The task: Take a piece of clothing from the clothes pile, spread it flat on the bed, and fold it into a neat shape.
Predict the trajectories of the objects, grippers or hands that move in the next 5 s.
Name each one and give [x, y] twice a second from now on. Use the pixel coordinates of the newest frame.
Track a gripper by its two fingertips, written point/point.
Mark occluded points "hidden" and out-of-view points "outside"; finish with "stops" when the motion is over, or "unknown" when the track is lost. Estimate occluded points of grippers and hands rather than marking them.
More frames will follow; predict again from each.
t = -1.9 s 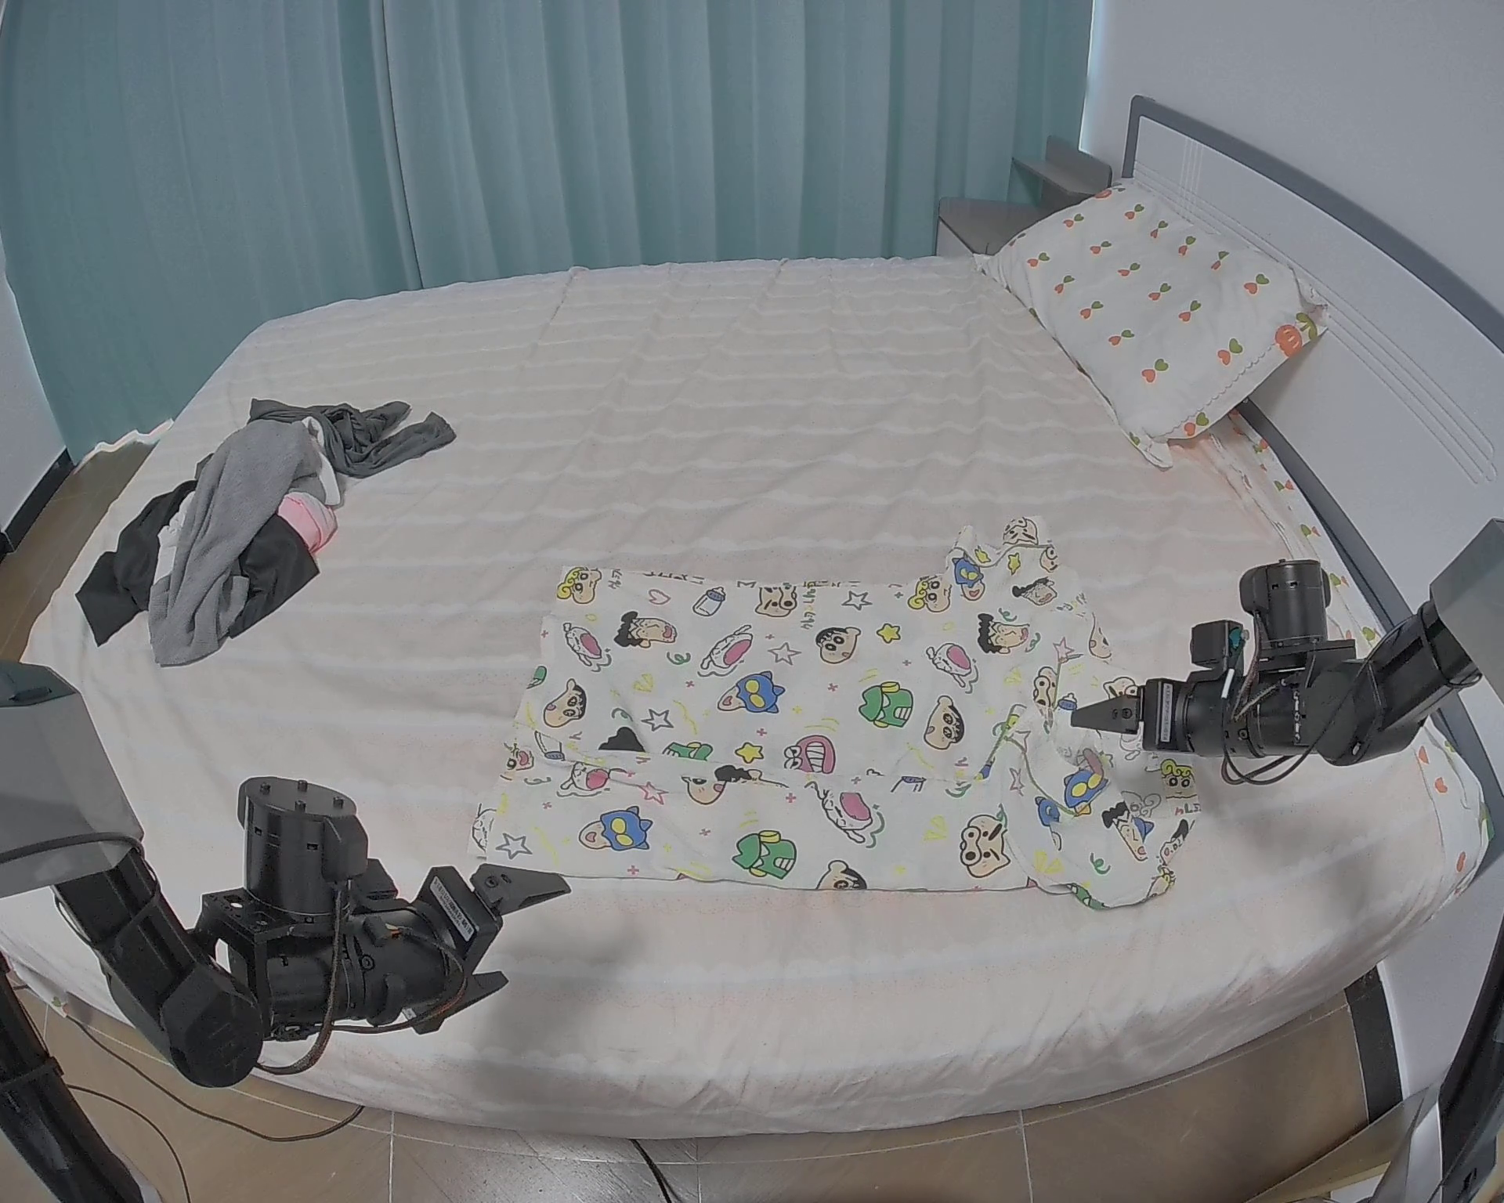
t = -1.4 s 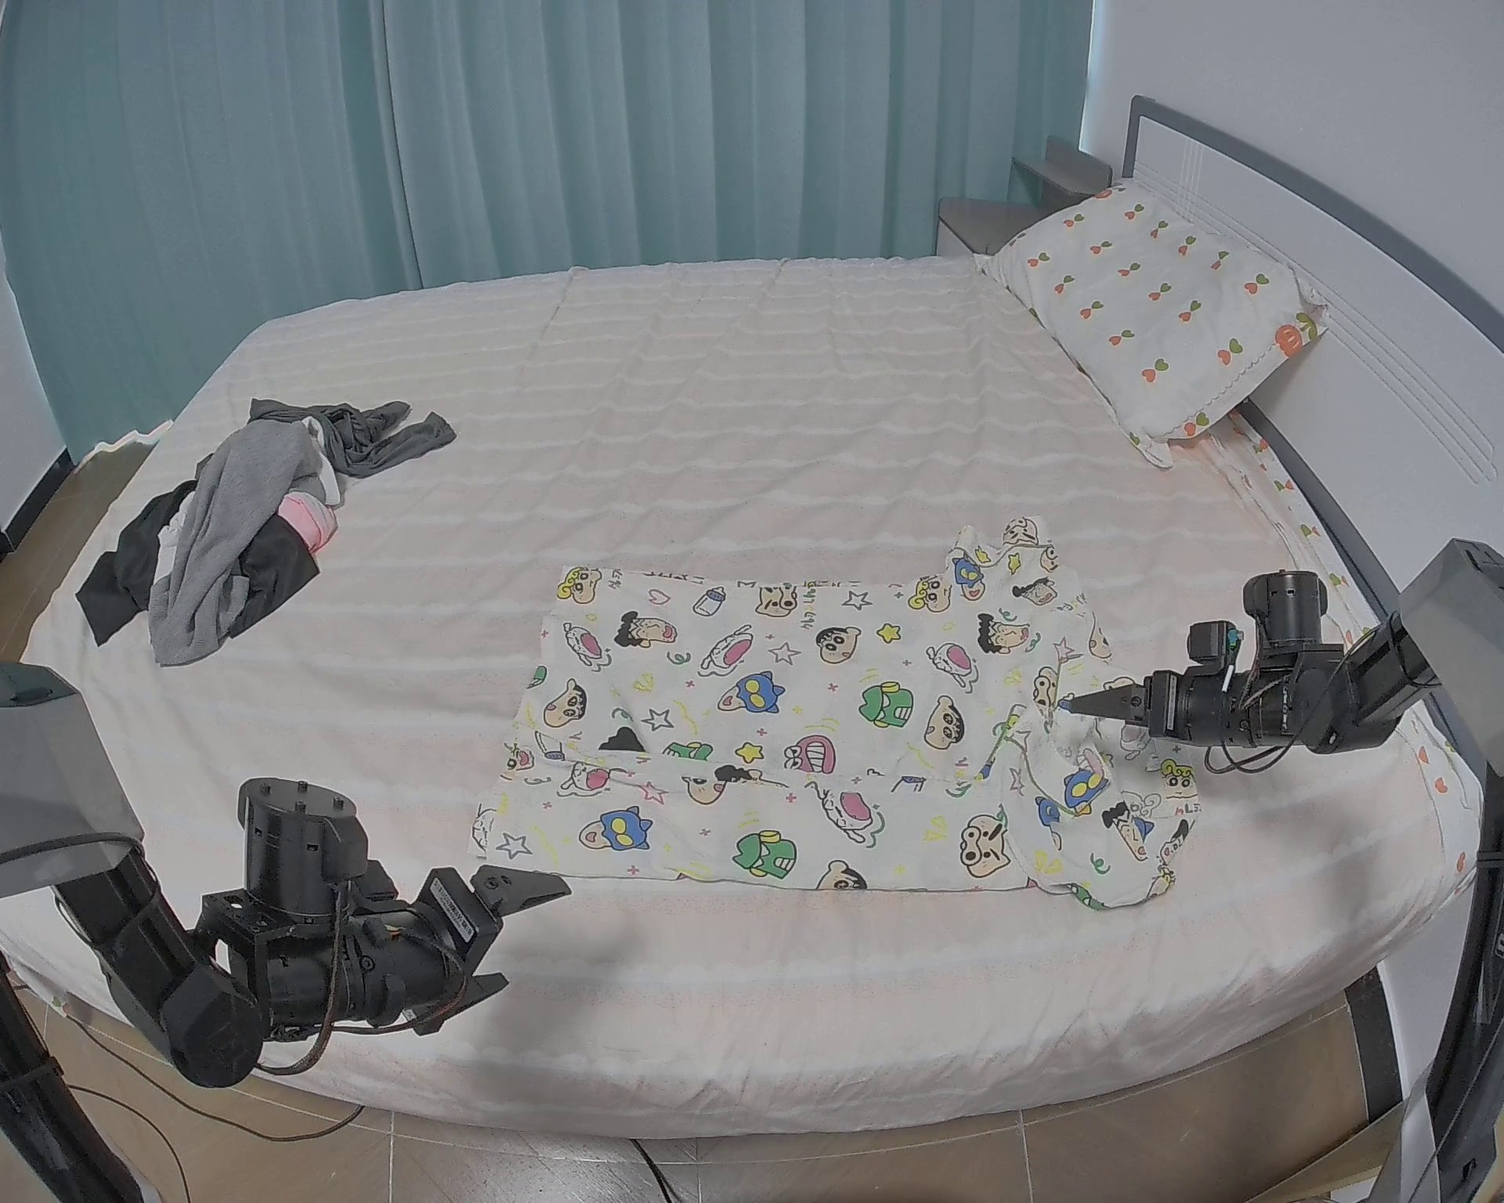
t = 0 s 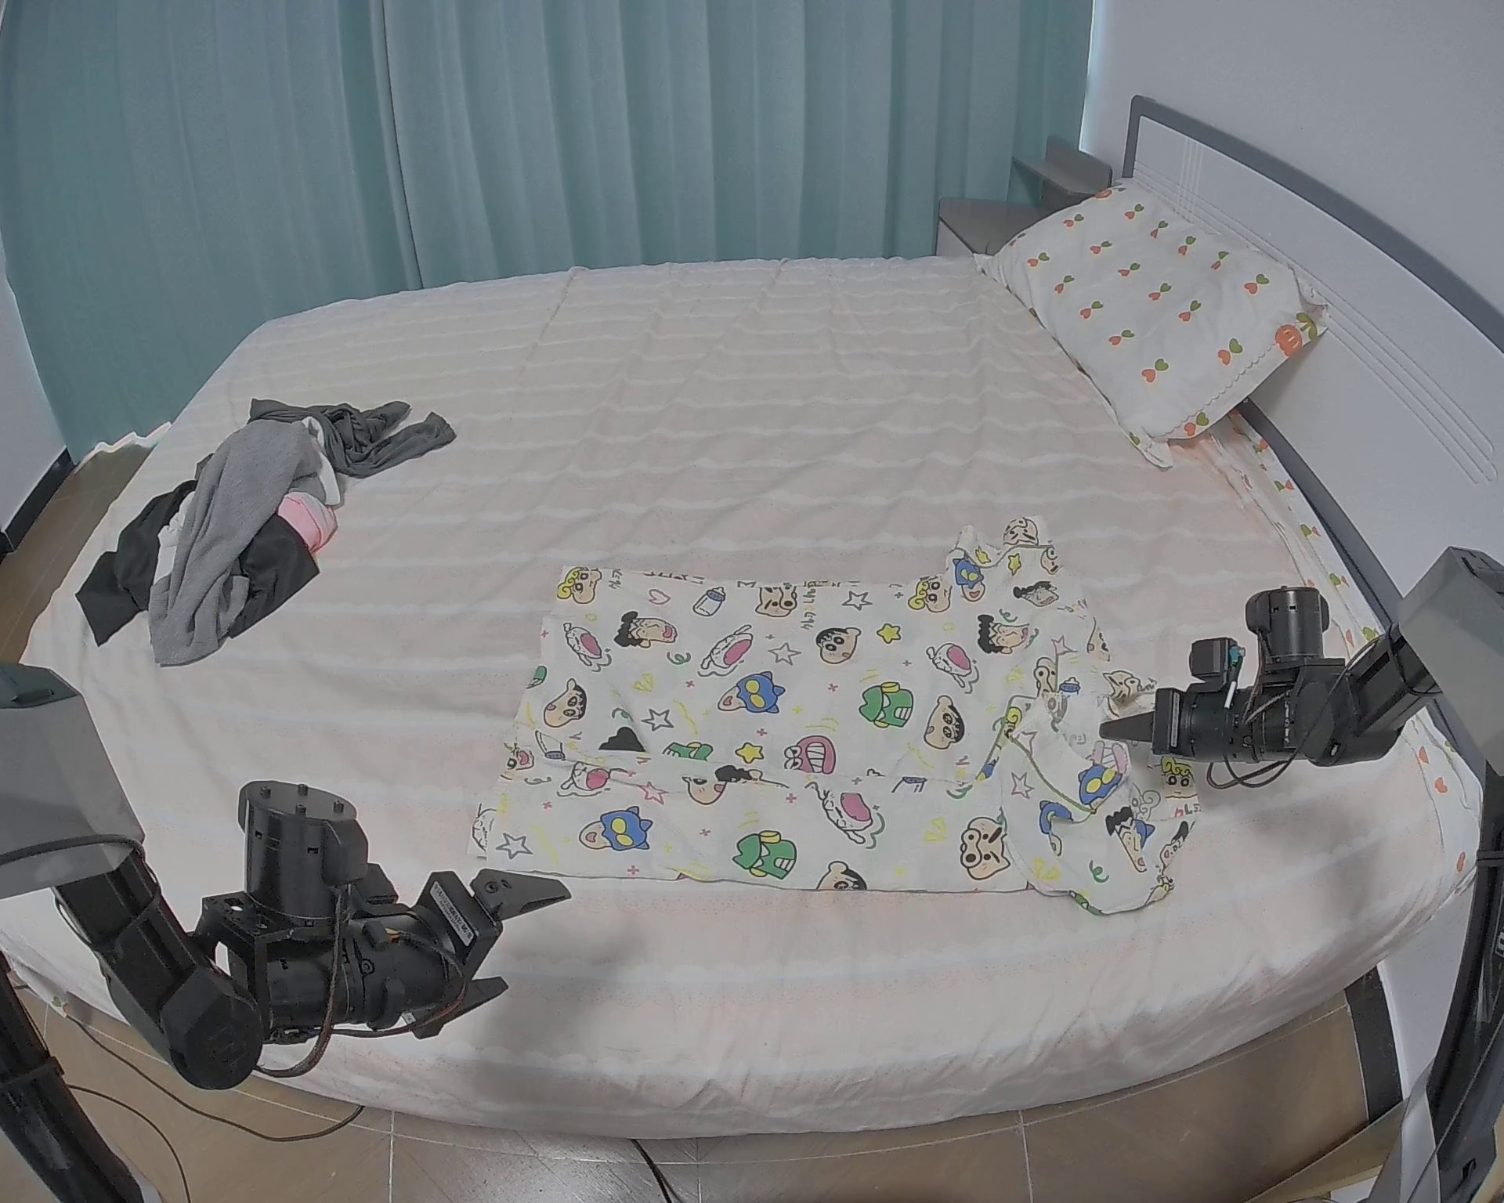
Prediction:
robot's right gripper: [1104, 729]/[1107, 729] [1084, 723]/[1123, 730] [1053, 729]/[1109, 736] [1090, 731]/[1092, 731] [1095, 735]/[1097, 735] [1092, 744]/[1094, 744] [1095, 745]/[1098, 745] [1070, 753]/[1123, 748] [1083, 757]/[1102, 755] [1101, 754]/[1104, 754] [1119, 763]/[1122, 763]

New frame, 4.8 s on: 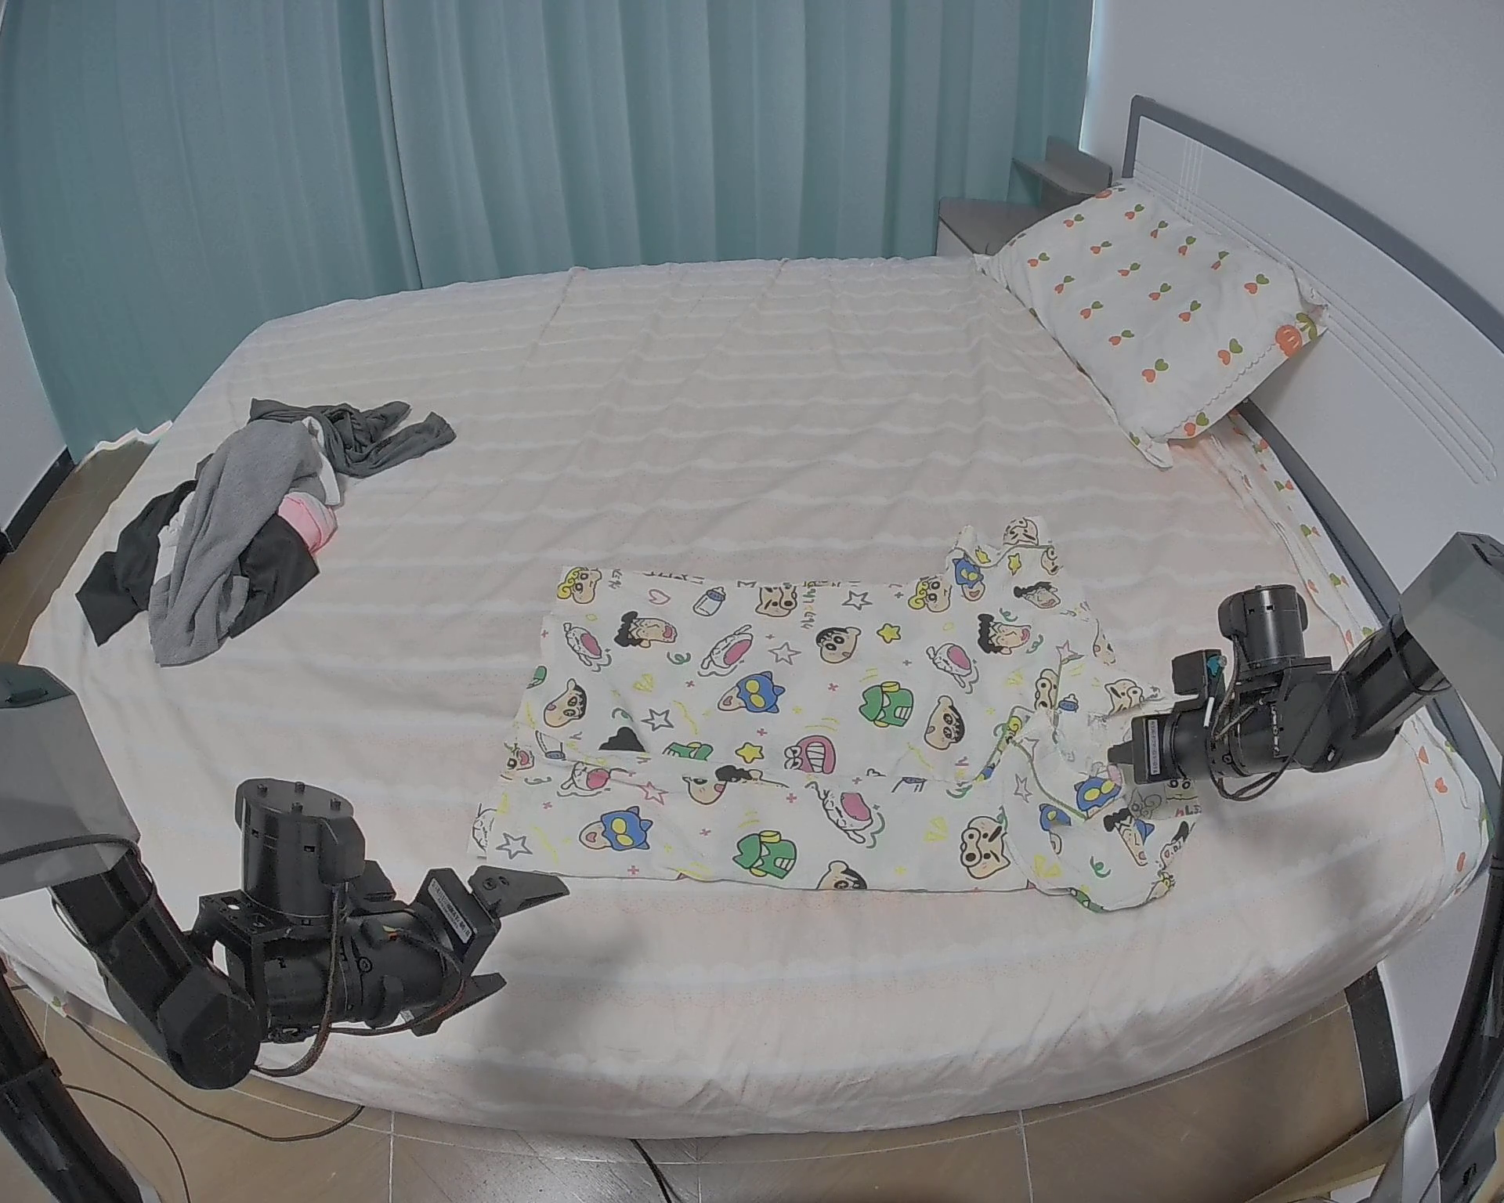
robot's right gripper: [1111, 756]/[1114, 755] [1125, 787]/[1128, 787] [1132, 826]/[1134, 825] [1128, 884]/[1131, 883] [1115, 912]/[1141, 901] [1098, 869]/[1170, 843] [1044, 800]/[1113, 803] [1028, 843]/[1090, 859] [1041, 855]/[1098, 874] [1107, 798]/[1155, 821] [1121, 795]/[1163, 803]

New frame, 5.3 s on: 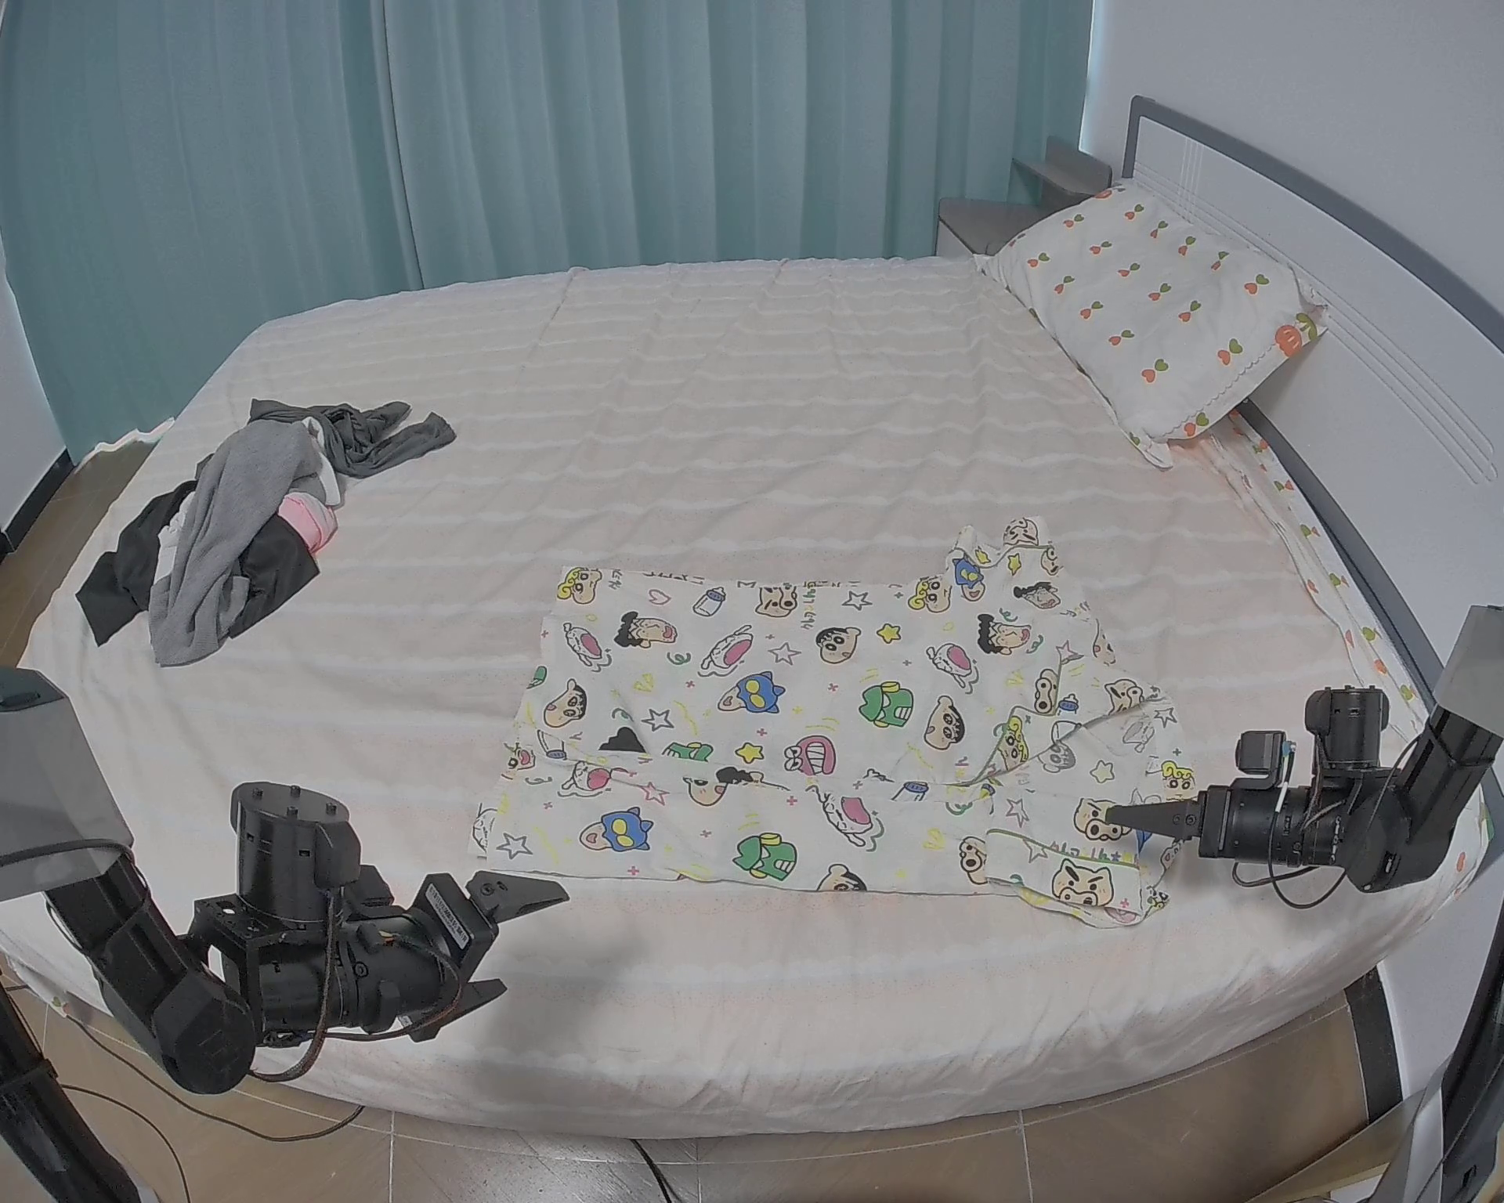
white cartoon-print shirt: [846, 733] [846, 733] [846, 733] [846, 733] [846, 731] [844, 726] [844, 726] [846, 728] [846, 733] [848, 765] [852, 833]
robot's left gripper: [503, 985]/[561, 896] [503, 985]/[561, 897] [503, 985]/[561, 896] [502, 985]/[561, 897] [502, 984]/[561, 896] [502, 985]/[561, 896] [502, 985]/[561, 897] [503, 984]/[562, 896] [507, 963]/[559, 870] [479, 930]/[522, 833] [469, 939]/[525, 864]
robot's right gripper: [1108, 816]/[1146, 821] [1077, 834]/[1116, 836] [1096, 839]/[1099, 839] [1108, 810]/[1109, 810] [1115, 760]/[1117, 760] [1115, 737]/[1117, 737] [1107, 747]/[1109, 747] [1102, 736]/[1152, 742] [1195, 699]/[1233, 747] [1299, 645]/[1317, 709] [1297, 653]/[1315, 713]

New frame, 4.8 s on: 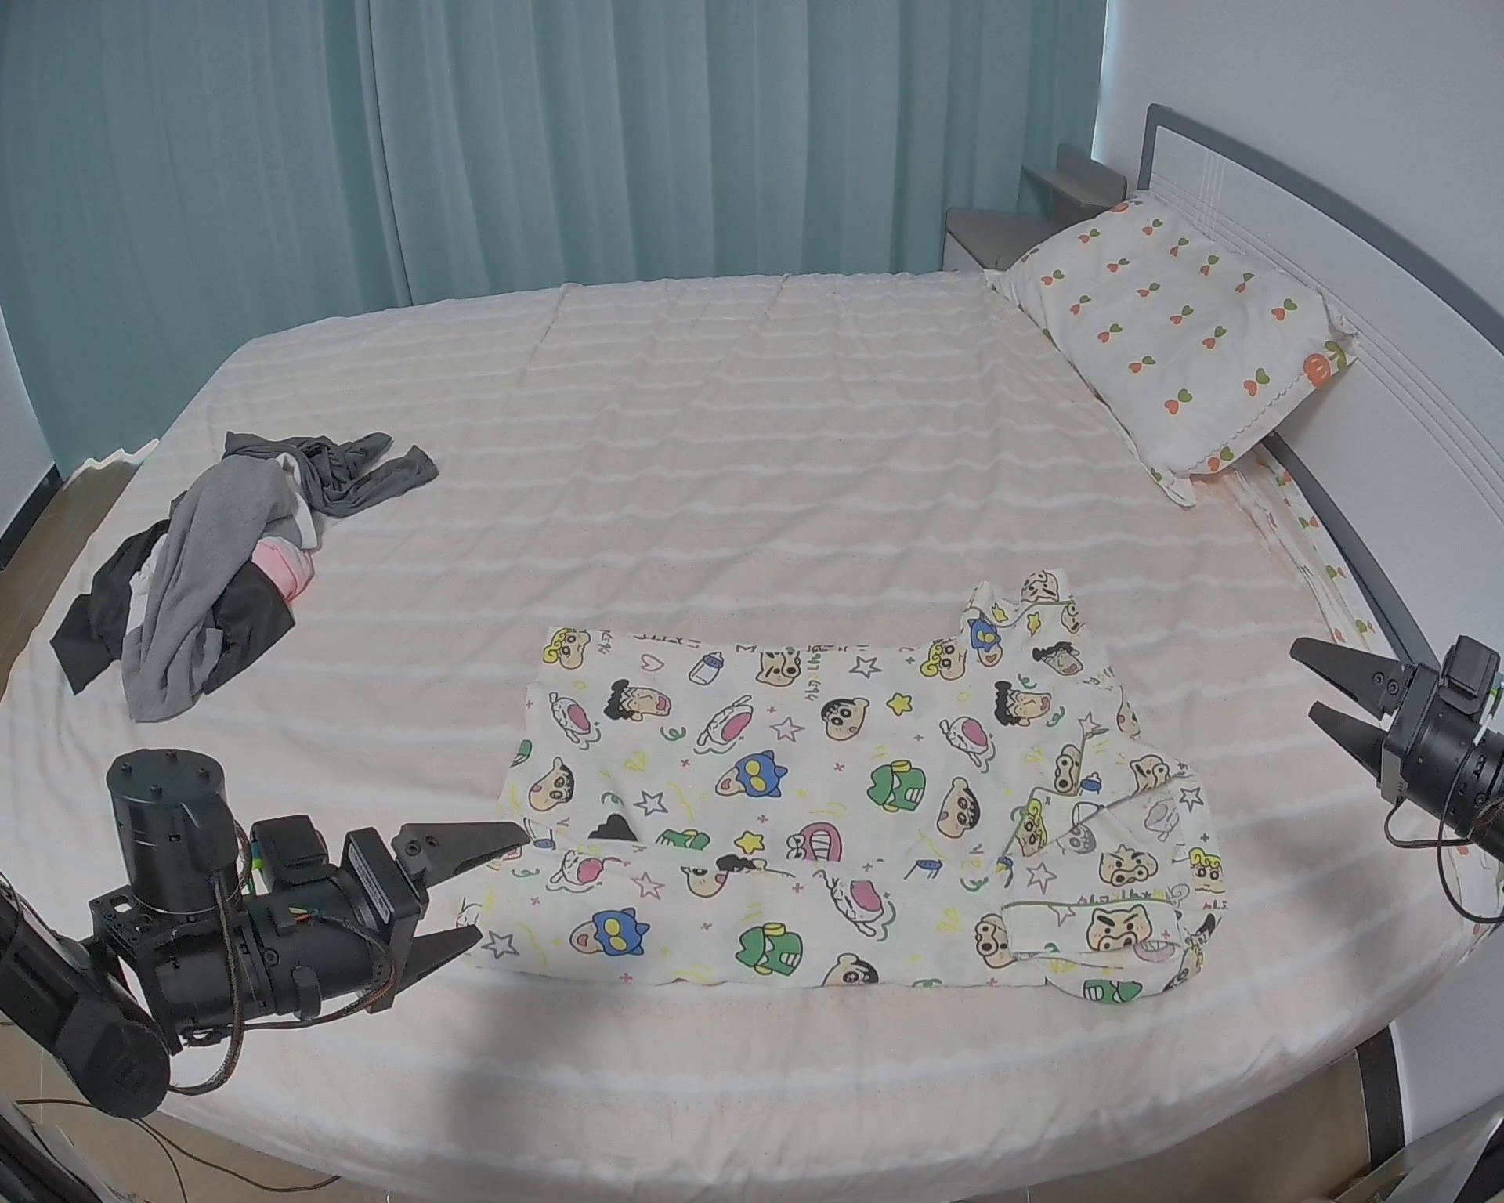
white cartoon-print shirt: [851, 808] [853, 869] stops
robot's left gripper: [476, 932]/[521, 840] [450, 924]/[534, 891] [465, 892]/[556, 892] [487, 908]/[571, 932] [485, 914]/[569, 937] [521, 921]/[548, 927] [525, 905]/[528, 905] [510, 883]/[514, 883] [483, 923]/[487, 922] [470, 944]/[474, 943] [454, 970]/[459, 968]
robot's right gripper: [1299, 648]/[1316, 710] [1297, 655]/[1315, 713] [1295, 665]/[1315, 720] [1284, 680]/[1305, 732] [1278, 691]/[1300, 740] [1277, 693]/[1299, 741] [1275, 695]/[1297, 744] stops

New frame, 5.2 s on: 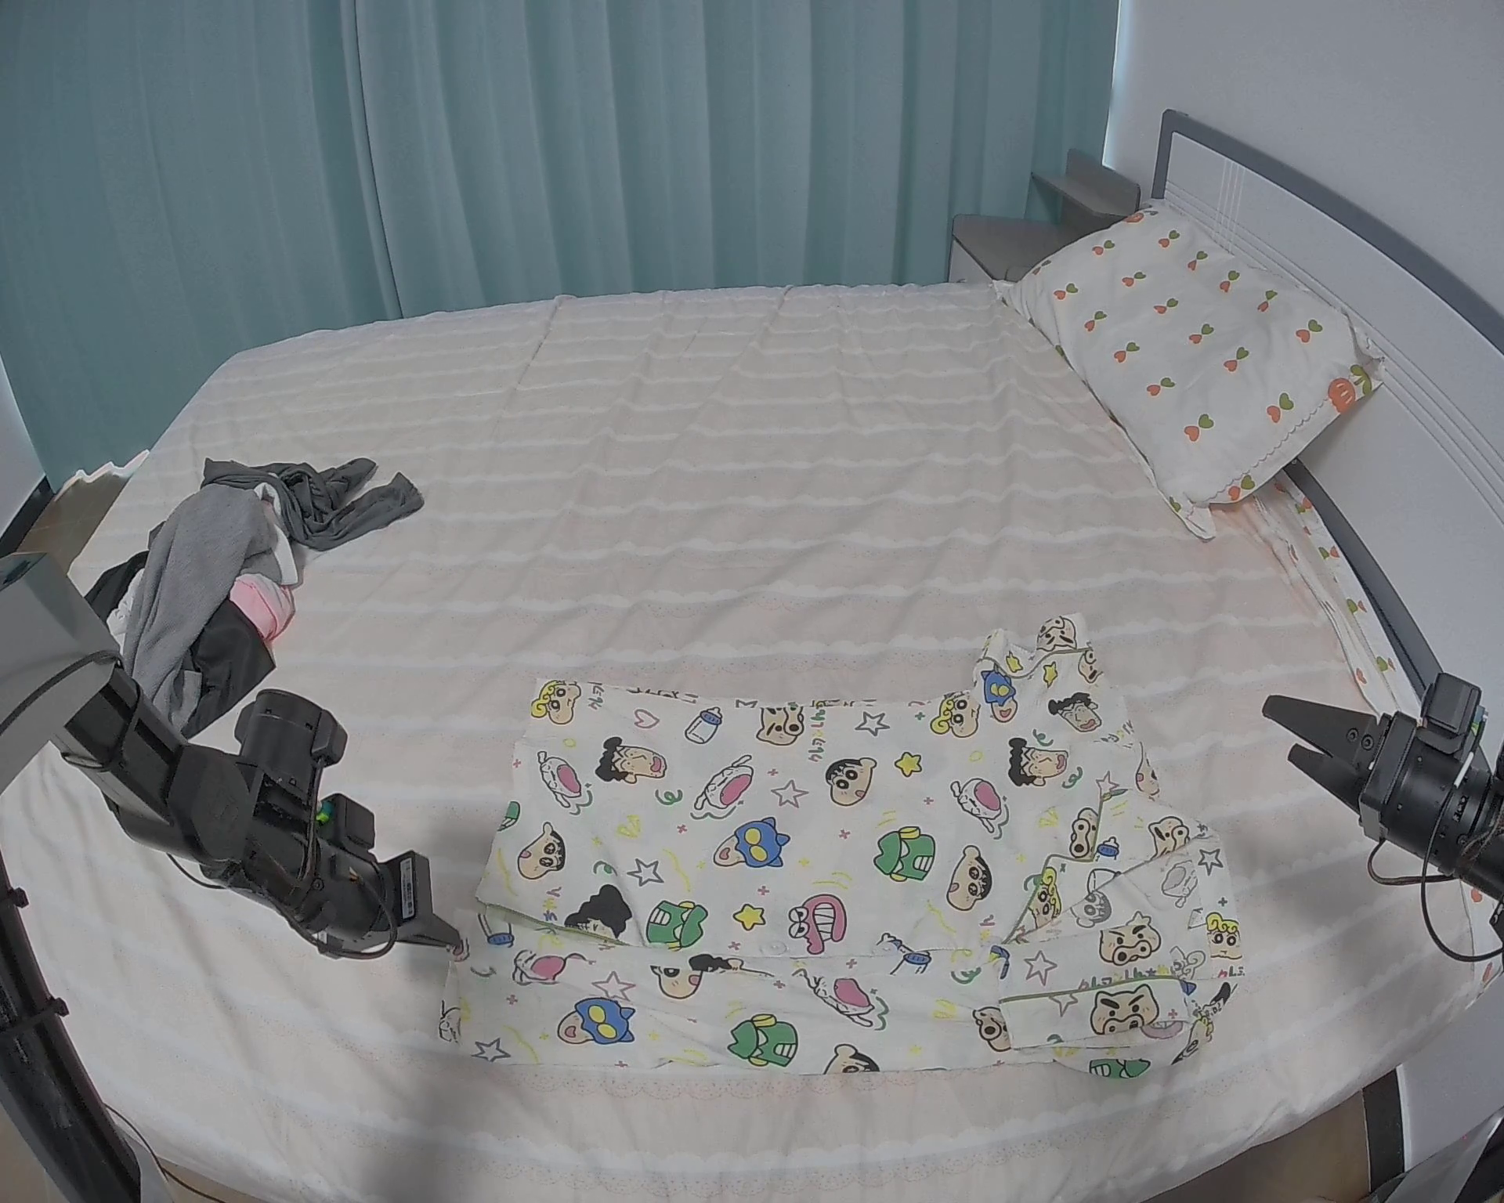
robot's left gripper: [452, 927]/[457, 926] [458, 920]/[468, 917] [428, 921]/[508, 870] [424, 883]/[498, 817] [440, 768]/[522, 720] [513, 723]/[595, 685] [524, 720]/[605, 685] [525, 726]/[606, 695] [565, 722]/[589, 713] [555, 701]/[559, 700] [552, 693]/[556, 691]
robot's right gripper: [1271, 704]/[1294, 752] [1271, 705]/[1294, 753] [1272, 703]/[1295, 751] [1269, 710]/[1295, 755] [1267, 714]/[1292, 758] [1264, 717]/[1290, 760] [1263, 719]/[1290, 763] [1257, 727]/[1284, 770] [1245, 735]/[1276, 777] [1215, 622]/[1251, 676] [1123, 566]/[1170, 622]

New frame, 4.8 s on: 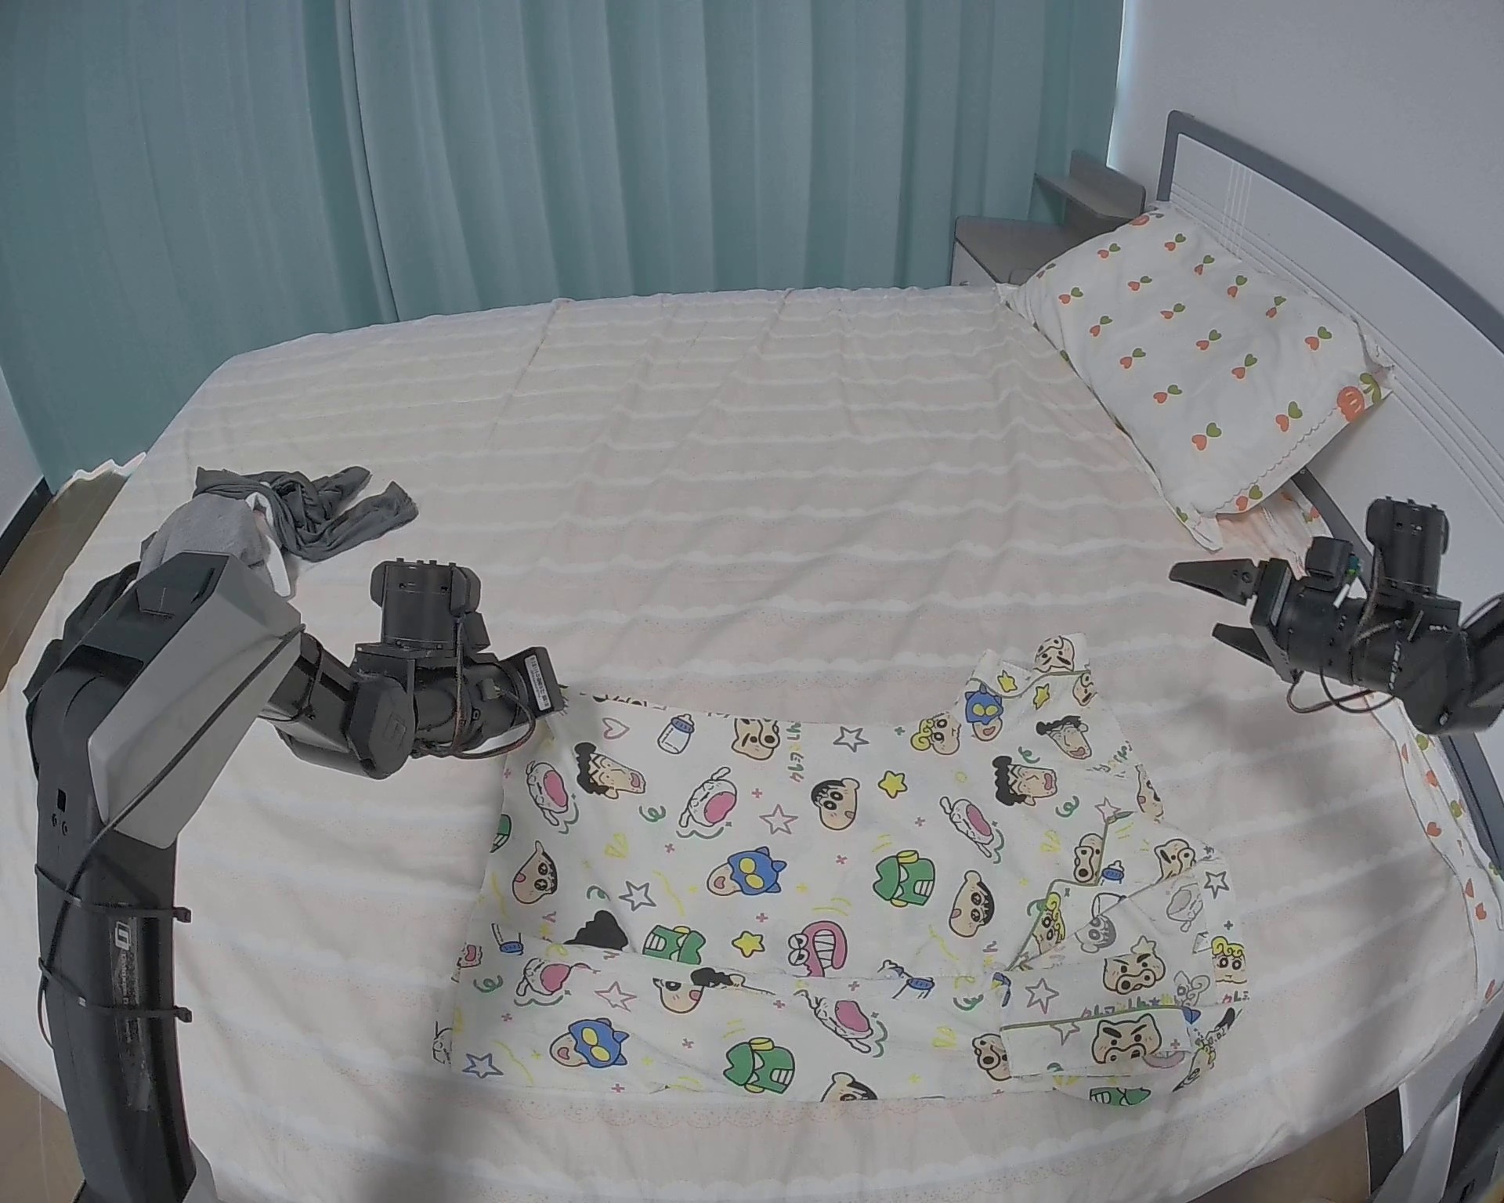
white cartoon-print shirt: [846, 895] [846, 895] [846, 895] [846, 895] [848, 895] [848, 882] [848, 871] [850, 864] [851, 868] [851, 877] [851, 905]
robot's left gripper: [552, 694]/[556, 693] [554, 696]/[559, 694] [558, 694]/[561, 693] [557, 694]/[561, 693] [557, 695]/[561, 693] [542, 675]/[547, 673] [539, 658]/[543, 656] [541, 637]/[545, 636] [538, 653]/[542, 651] [529, 679]/[533, 678] [528, 724]/[533, 722]
robot's right gripper: [1164, 570]/[1206, 627] [1088, 625]/[1145, 660] [1075, 678]/[1129, 709] [1038, 702]/[1093, 732] [1067, 718]/[1069, 719] [1098, 688]/[1099, 689] [1109, 659]/[1110, 660] [1112, 644]/[1114, 645] [1118, 653]/[1120, 654] [1131, 678]/[1132, 679] [1136, 749]/[1137, 750]

